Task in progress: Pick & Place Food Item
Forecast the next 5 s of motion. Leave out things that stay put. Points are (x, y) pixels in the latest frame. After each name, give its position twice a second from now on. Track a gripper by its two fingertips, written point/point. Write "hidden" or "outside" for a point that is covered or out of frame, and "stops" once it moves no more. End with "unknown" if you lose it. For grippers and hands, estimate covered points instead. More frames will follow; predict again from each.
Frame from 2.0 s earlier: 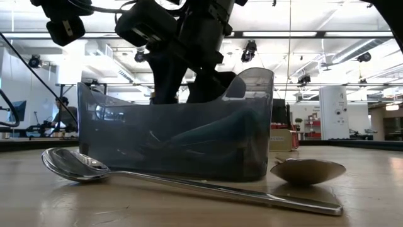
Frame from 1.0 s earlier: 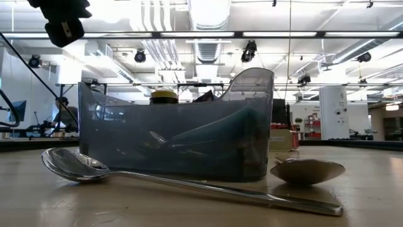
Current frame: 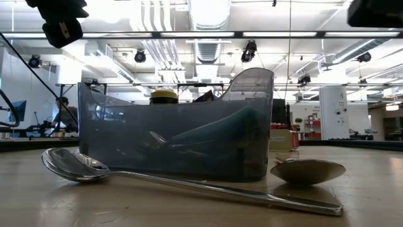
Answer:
glass spice jar: hidden hidden hidden hidden hidden (292, 17) (267, 34) (240, 55) hidden hidden hidden
robot's right gripper: outside outside outside outside outside outside/(330, 17) (259, 28)/(264, 38) (235, 43)/(239, 51) (228, 80)/(231, 85) (226, 112)/(229, 113) (223, 116)/(226, 119)

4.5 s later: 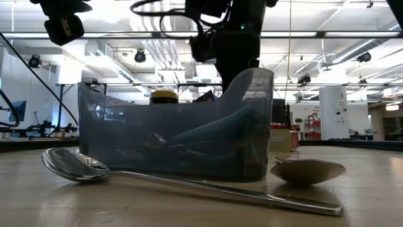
gray translucent bin: (176, 134) (176, 134) (176, 134) (176, 134) (176, 134) (176, 134) (176, 134) (176, 134) (174, 134) (161, 133) (148, 133)
robot's right gripper: (226, 112)/(229, 113) (223, 116)/(226, 119) (223, 116)/(227, 120) (221, 116)/(226, 120) (225, 83)/(232, 91) (239, 56)/(247, 65) (266, 28)/(279, 46) (302, 63)/(339, 75) (300, 134)/(345, 140) (257, 133)/(295, 141) (255, 143)/(292, 150)

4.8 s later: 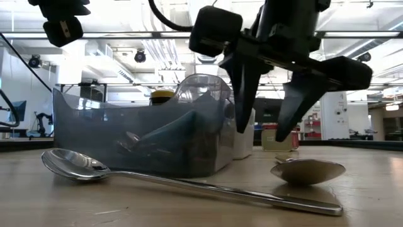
gray translucent bin: (147, 133) (148, 133) (150, 133) (151, 133) (154, 133) stops
wooden-handled spoon: (305, 169) (319, 169) (332, 169) (344, 168) (346, 168) (346, 168) (344, 168) (340, 166) (340, 167) (348, 167) (355, 139)
robot's right gripper: (242, 132)/(278, 141) (269, 157)/(307, 162) (297, 174)/(333, 175) (316, 171)/(321, 171) (308, 170)/(335, 171) (283, 116)/(298, 123) (349, 111)/(303, 107) (323, 166)/(287, 159) (339, 164)/(302, 158) (345, 175)/(311, 171) (357, 177)/(352, 177)

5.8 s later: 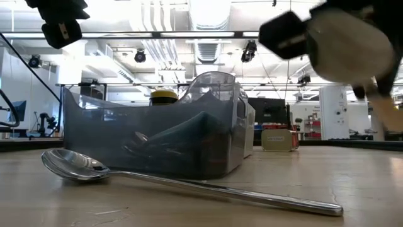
gray translucent bin: (157, 133) (157, 133) (157, 133) (159, 133) (165, 133) (188, 134) (203, 134) stops
wooden-handled spoon: (362, 66) (268, 6) (167, 3) (167, 55) (170, 101) (192, 126) (211, 145) stops
robot's right gripper: (381, 96)/(374, 97) outside/(239, 1) (162, 4)/(164, 6) (146, 66)/(148, 67) (173, 105)/(175, 106) (185, 121)/(187, 121) (197, 142)/(199, 142) (192, 142)/(194, 142) (192, 144)/(199, 144) (175, 124)/(183, 126) (170, 64)/(176, 73)

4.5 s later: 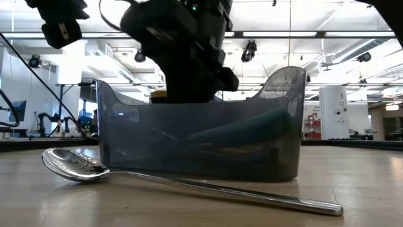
robot's right gripper: (175, 124)/(183, 126) (170, 64)/(176, 73) (157, 57)/(167, 66) (116, 6)/(155, 54) outside/(184, 10) (142, 116)/(169, 130) (144, 148)/(161, 152) (133, 147)/(150, 151) (151, 164)/(162, 162) (162, 174)/(167, 167) (176, 183)/(174, 172)

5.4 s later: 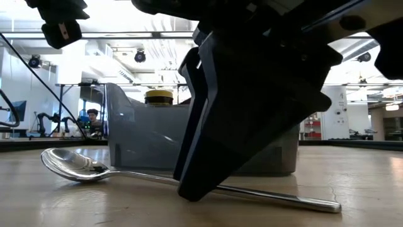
long silver spoon: (181, 182) (170, 182) (140, 187) (135, 129) (149, 51) (176, 39) (192, 32) hidden (220, 2) (225, 45) (247, 99)
robot's right gripper: (185, 194)/(180, 181) (186, 202)/(183, 191) (188, 200)/(187, 198) (152, 129)/(152, 129) outside (191, 9)/(192, 10) (202, 21)/(202, 22) outside outside (225, 49)/(226, 50) (216, 74)/(216, 74)

